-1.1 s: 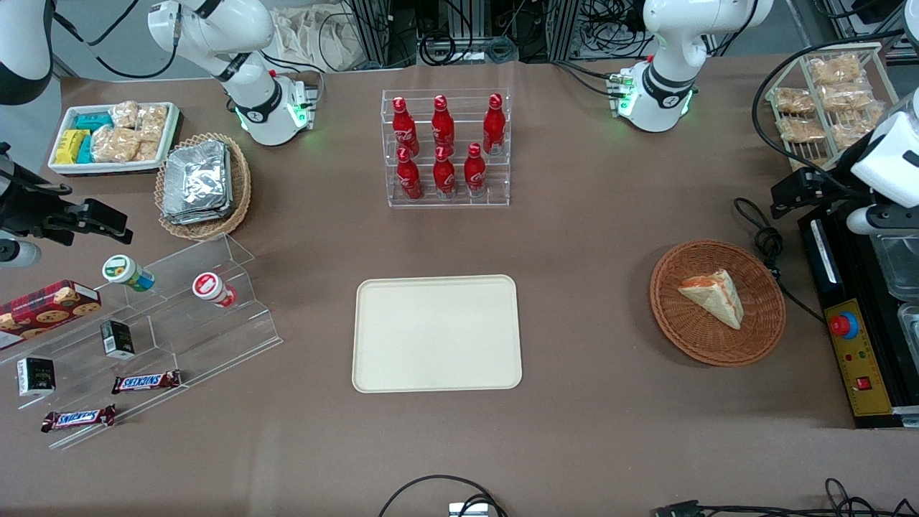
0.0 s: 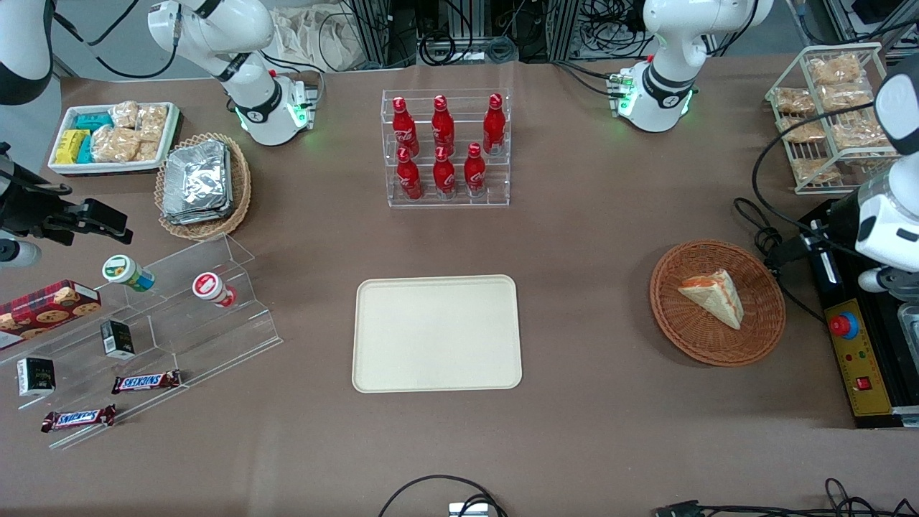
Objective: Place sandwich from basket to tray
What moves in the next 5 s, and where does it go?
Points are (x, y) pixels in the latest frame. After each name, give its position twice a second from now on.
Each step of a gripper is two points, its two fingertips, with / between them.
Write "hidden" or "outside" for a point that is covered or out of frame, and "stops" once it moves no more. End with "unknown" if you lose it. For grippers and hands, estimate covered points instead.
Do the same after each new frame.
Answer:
triangular sandwich: (715, 297) (715, 297) (715, 297) (715, 297) (715, 298) (715, 299) (716, 297) (720, 288) (683, 289) (627, 293) (566, 301)
gripper: (778, 261)/(826, 245) (759, 287)/(789, 257) (733, 296)/(755, 266) (721, 307)/(739, 276) (714, 306)/(730, 274) (703, 305)/(717, 279) (707, 296)/(711, 289) (717, 277)/(724, 271) (675, 272)/(682, 269) (624, 271)/(632, 270) (561, 278)/(569, 278)

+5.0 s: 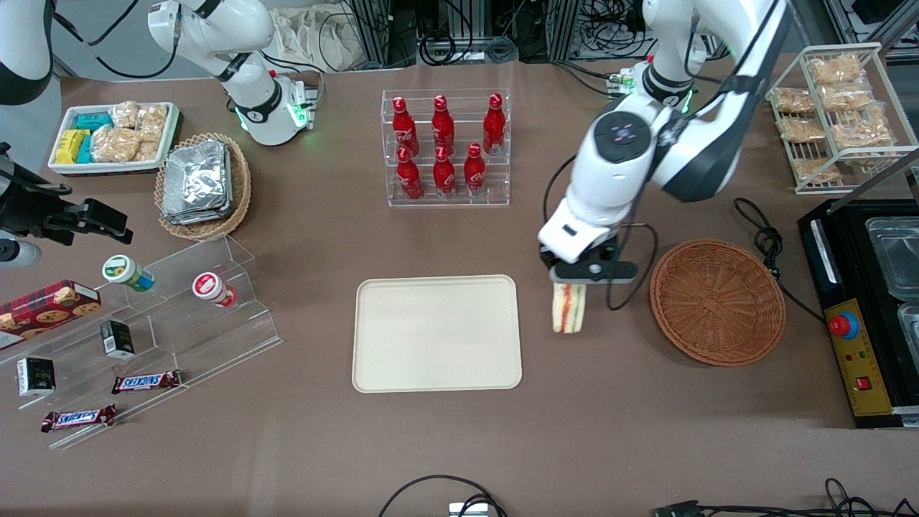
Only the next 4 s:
triangular sandwich: (569, 300) (538, 312) (508, 324) (488, 331) stops
gripper: (566, 276)/(574, 276) (508, 296)/(516, 297) (496, 311)/(503, 311) (484, 314)/(491, 314) (478, 314)/(499, 314) (469, 322)/(509, 319) (518, 335)/(563, 321) (616, 337)/(665, 317) (685, 309)/(740, 294)

